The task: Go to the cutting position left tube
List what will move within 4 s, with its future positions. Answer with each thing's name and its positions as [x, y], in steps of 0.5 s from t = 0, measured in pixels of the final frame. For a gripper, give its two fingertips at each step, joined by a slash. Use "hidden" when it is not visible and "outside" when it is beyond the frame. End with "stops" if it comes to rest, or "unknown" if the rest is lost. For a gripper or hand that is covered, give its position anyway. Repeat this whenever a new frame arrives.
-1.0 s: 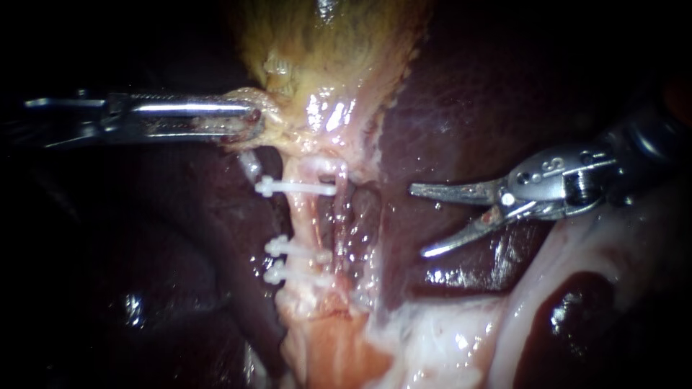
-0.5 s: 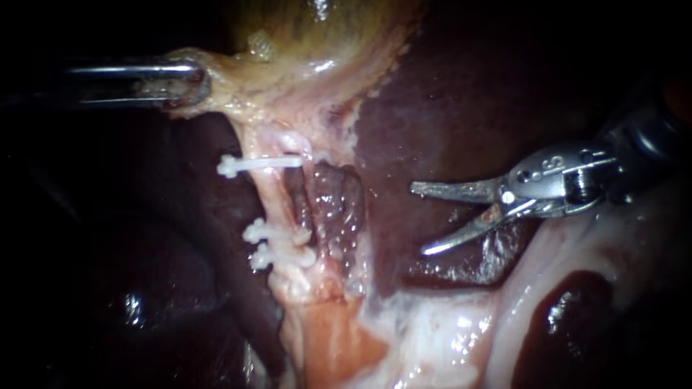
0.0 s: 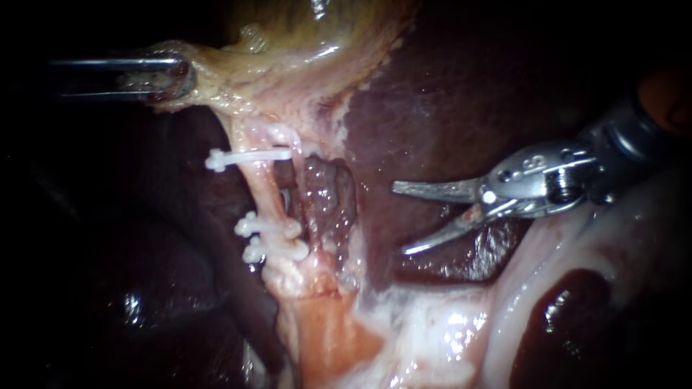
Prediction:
pale pink duct with white clips: [267, 202] [268, 202] [267, 202] [266, 202] [266, 203] [261, 204] [254, 212] [253, 214] [271, 205]
right gripper: [393, 186]/[402, 252] [305, 202]/[299, 266] [286, 180]/[275, 236] [266, 177]/[244, 227] [239, 179]/[214, 226] [199, 179]/[195, 228] [178, 190]/[182, 241] [174, 193]/[180, 245] [186, 218]/[185, 224]

